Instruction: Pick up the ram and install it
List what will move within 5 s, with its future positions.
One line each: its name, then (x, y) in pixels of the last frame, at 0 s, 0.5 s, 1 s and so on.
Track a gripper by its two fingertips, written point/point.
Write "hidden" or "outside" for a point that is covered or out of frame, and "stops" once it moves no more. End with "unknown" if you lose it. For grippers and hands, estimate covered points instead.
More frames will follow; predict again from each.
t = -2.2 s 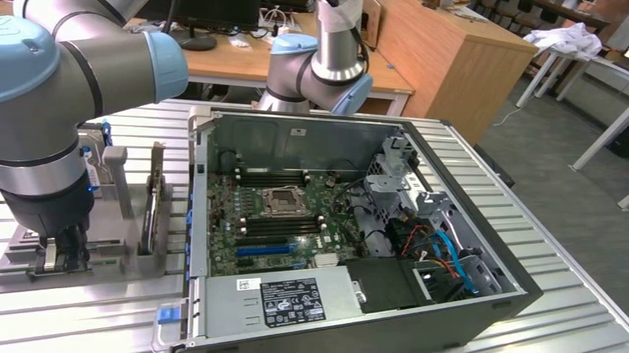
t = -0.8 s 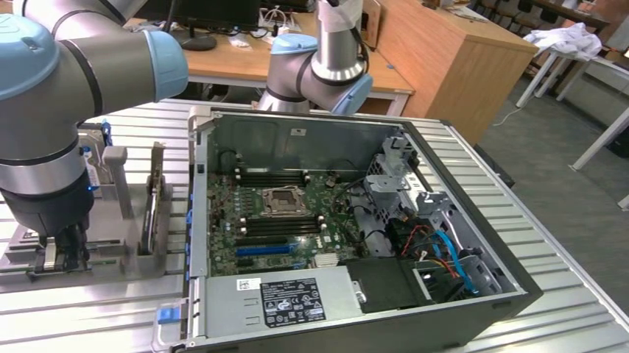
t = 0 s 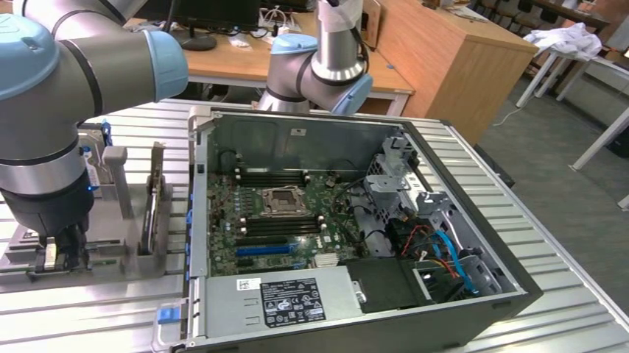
green RAM stick: (60, 269) (60, 269) (60, 269) (60, 269) (60, 269) (59, 268) (59, 267) (58, 267) (56, 263) (54, 261) (52, 257)
gripper: (78, 263)/(77, 267) (77, 264)/(77, 265) (77, 264)/(77, 265) (77, 264)/(77, 265) (77, 264)/(77, 265) (77, 264)/(77, 265) (77, 262)/(76, 263) (76, 260)/(76, 261) (75, 257)/(74, 258) (73, 254)/(73, 255) (72, 250)/(72, 251)

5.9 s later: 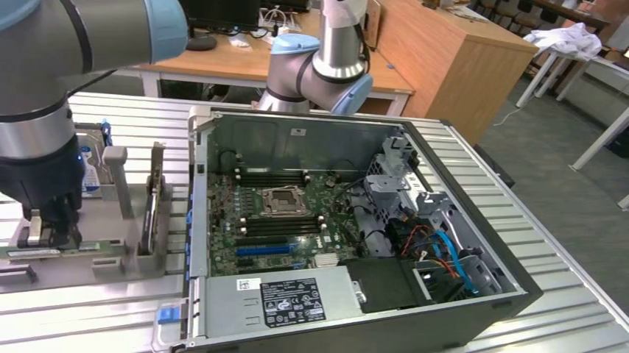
green RAM stick: (48, 250) (46, 244) (44, 239) (41, 233) (38, 227) (35, 221) (33, 214) (29, 208) (26, 200) (22, 192) (19, 184)
gripper: (69, 243)/(69, 244) (67, 238)/(67, 239) (65, 232)/(65, 233) (63, 227)/(63, 228) (61, 221)/(61, 222) (59, 215)/(58, 216) (56, 208)/(56, 209) (53, 200)/(53, 201) (51, 192)/(50, 193) (48, 184)/(47, 185) (45, 175)/(44, 177)

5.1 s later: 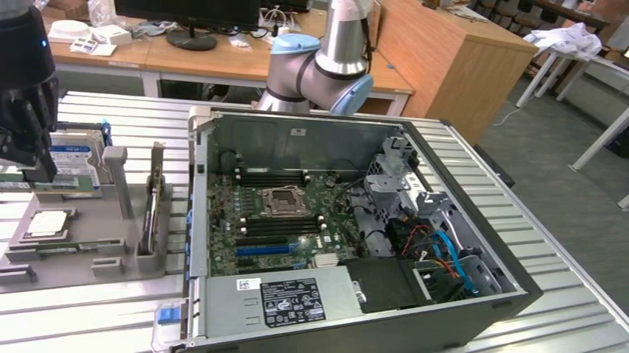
green RAM stick: (19, 182) (17, 178) (15, 174) (13, 170) (12, 166) (12, 164) (12, 162) (12, 160) (26, 160) (37, 160) (50, 160)
gripper: (44, 174)/(43, 175) (41, 167)/(41, 168) (39, 160)/(38, 161) (38, 159)/(38, 160) (38, 157)/(37, 159) (36, 154)/(36, 155) (35, 151)/(35, 152) (38, 151)/(37, 152) (53, 152)/(53, 153) (65, 152)/(64, 153) (78, 152)/(77, 153)

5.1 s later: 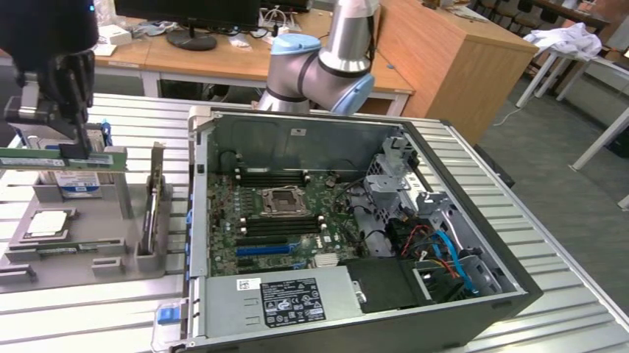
green RAM stick: (52, 160) (64, 160) (75, 160) (87, 160) (99, 160) (112, 161) (122, 161) (133, 161) (143, 162) (154, 162) (165, 163)
gripper: (80, 152)/(80, 154) (93, 153)/(92, 154) (104, 153)/(103, 154) (115, 153)/(115, 154) (126, 154)/(126, 155) (138, 154)/(138, 155) (148, 154)/(148, 155) (158, 155)/(158, 156) (169, 155)/(168, 156) (179, 155)/(179, 156) (189, 155)/(188, 156)

